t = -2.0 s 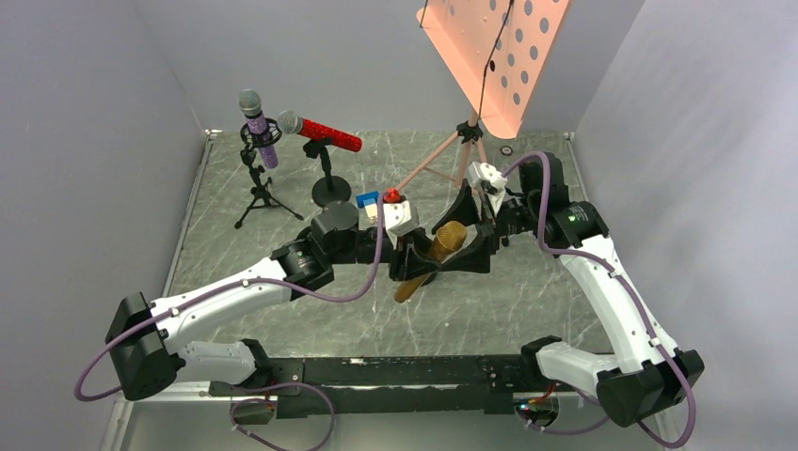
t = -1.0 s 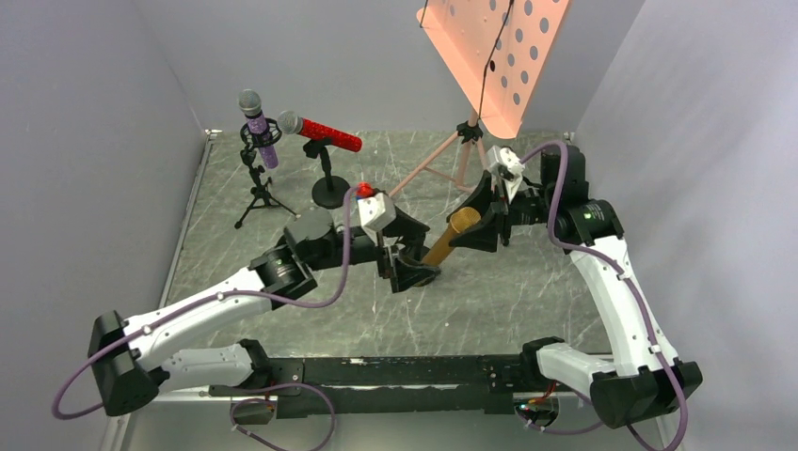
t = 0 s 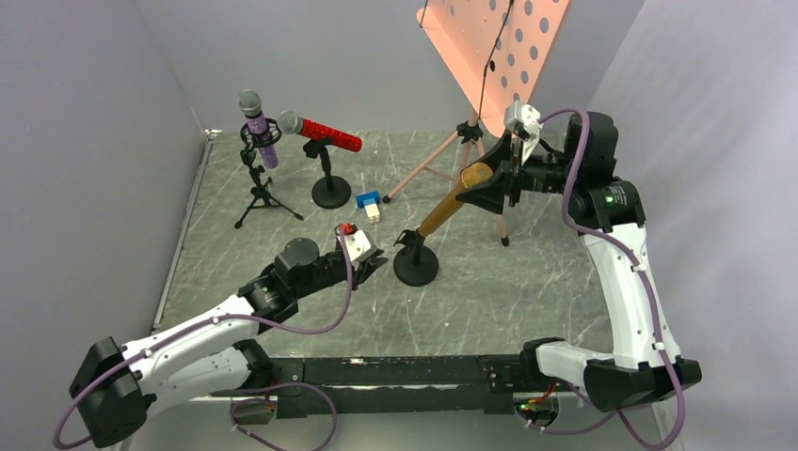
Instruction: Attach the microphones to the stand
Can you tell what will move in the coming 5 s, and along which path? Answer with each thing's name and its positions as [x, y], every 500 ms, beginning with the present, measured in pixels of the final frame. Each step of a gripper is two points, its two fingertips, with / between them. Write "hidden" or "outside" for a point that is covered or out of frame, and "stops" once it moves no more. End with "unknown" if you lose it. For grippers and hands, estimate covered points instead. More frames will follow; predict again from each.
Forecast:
robot's left gripper: [384, 252]/[387, 258] [403, 251]/[403, 251] [404, 245]/[404, 245] [408, 245]/[408, 245] [401, 240]/[407, 251] [400, 239]/[409, 253] [403, 241]/[406, 246] [411, 243]/[413, 247] [411, 236]/[418, 248] [412, 236]/[420, 249] [407, 226]/[412, 236]
robot's right gripper: [456, 194]/[460, 173] [452, 188]/[456, 168] [450, 191]/[454, 172] [447, 194]/[450, 176] [446, 194]/[449, 175] [439, 195]/[441, 177] [448, 182]/[451, 163] [451, 183]/[454, 165] [453, 188]/[457, 170] [457, 191]/[461, 173] [459, 190]/[464, 172]

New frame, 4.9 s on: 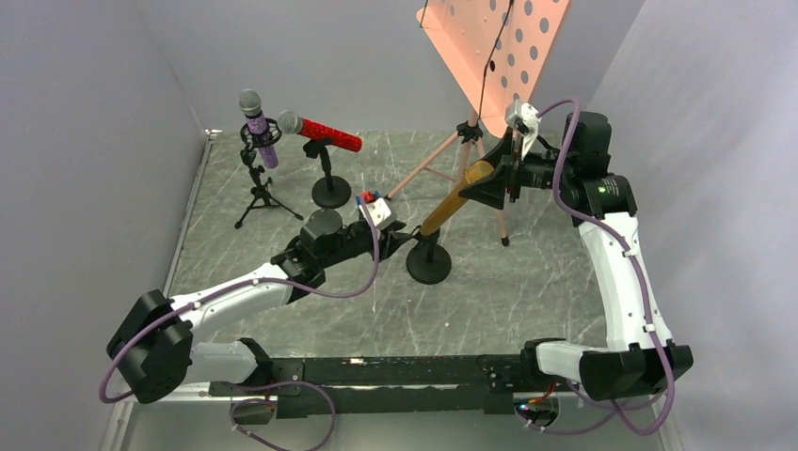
gold microphone: [456, 197] [454, 198] [452, 200] [451, 201] [451, 201] [451, 201] [451, 201] [451, 201] [450, 202] [446, 203] [441, 209]
robot's left gripper: [406, 226]/[412, 236] [409, 234]/[414, 244] [413, 242]/[417, 251] [407, 232]/[413, 246] [406, 246]/[407, 247] [409, 244]/[409, 245] [414, 239]/[415, 242] [413, 233]/[416, 242] [412, 232]/[416, 242] [411, 231]/[416, 243] [400, 234]/[409, 253]
robot's right gripper: [459, 190]/[464, 172] [457, 191]/[461, 174] [457, 195]/[461, 178] [457, 196]/[460, 178] [457, 196]/[460, 179] [456, 196]/[460, 179] [456, 196]/[459, 179] [457, 196]/[460, 178] [454, 198]/[457, 180] [450, 199]/[452, 182] [447, 205]/[450, 188]

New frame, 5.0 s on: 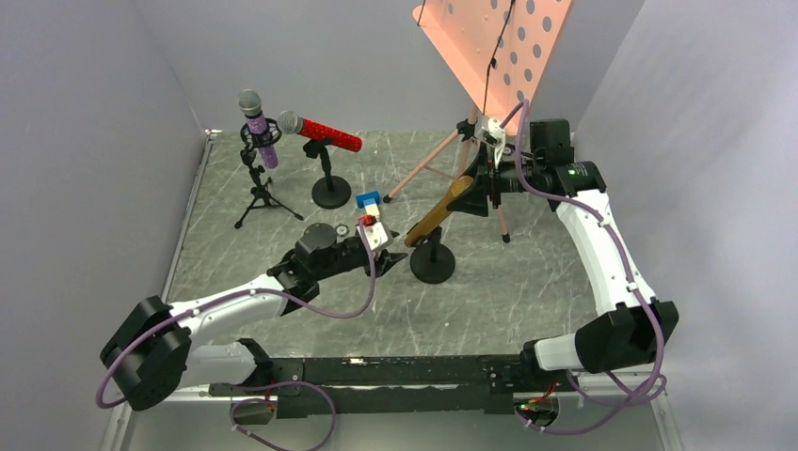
gold microphone: [440, 209] [435, 218] [429, 222] [420, 227] [417, 230] [419, 230] [421, 229] [423, 227] [399, 222] [351, 213] [303, 204]
black round-base microphone stand: [431, 257] [433, 258] [433, 258] [433, 258] [433, 258] [433, 258] [433, 258] [433, 258] [408, 252] [360, 242] [313, 232]
robot's left gripper: [399, 235]/[407, 254] [386, 242]/[396, 262] [379, 241]/[391, 263] [370, 241]/[385, 265] [363, 238]/[386, 270] [368, 233]/[389, 265] [391, 218]/[405, 253] [411, 219]/[420, 253] [422, 224]/[426, 243] [398, 228]/[404, 240] [299, 201]/[313, 205]
robot's right gripper: [447, 205]/[450, 189] [444, 218]/[446, 200] [435, 221]/[437, 204] [426, 225]/[427, 209] [423, 229]/[424, 213] [426, 244]/[430, 216] [451, 249]/[459, 219] [466, 243]/[476, 214] stops

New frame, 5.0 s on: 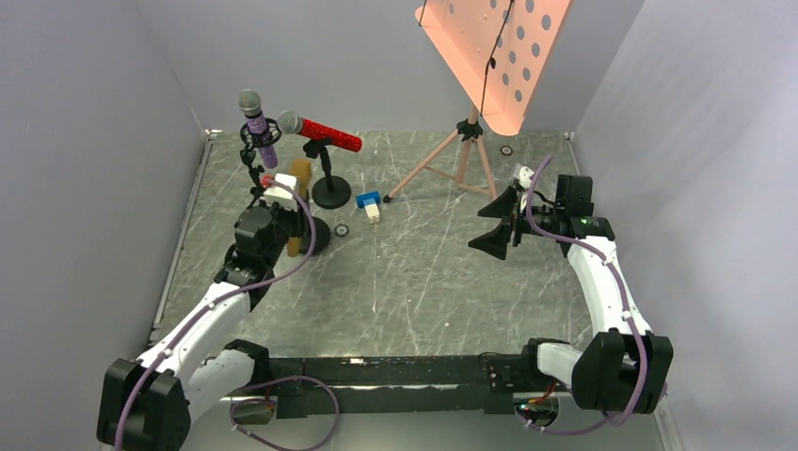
gold microphone: [298, 203] [288, 203] [288, 216] stops
robot's left gripper: [293, 200]/[307, 203] [283, 199]/[298, 201] [271, 206]/[306, 209] [256, 205]/[296, 210] [232, 192]/[275, 202] [234, 219]/[277, 230] [233, 224]/[276, 236] [240, 226]/[281, 236] [239, 229]/[280, 239] [239, 231]/[281, 240] [243, 235]/[283, 244]
robot's right gripper: [469, 242]/[478, 213] [469, 242]/[479, 213] [469, 243]/[478, 214] [478, 239]/[490, 211] [536, 183]/[574, 178] [569, 177]/[618, 180] [569, 185]/[615, 193] [578, 188]/[624, 200] [569, 189]/[614, 200] [560, 198]/[603, 207] [555, 201]/[596, 209]

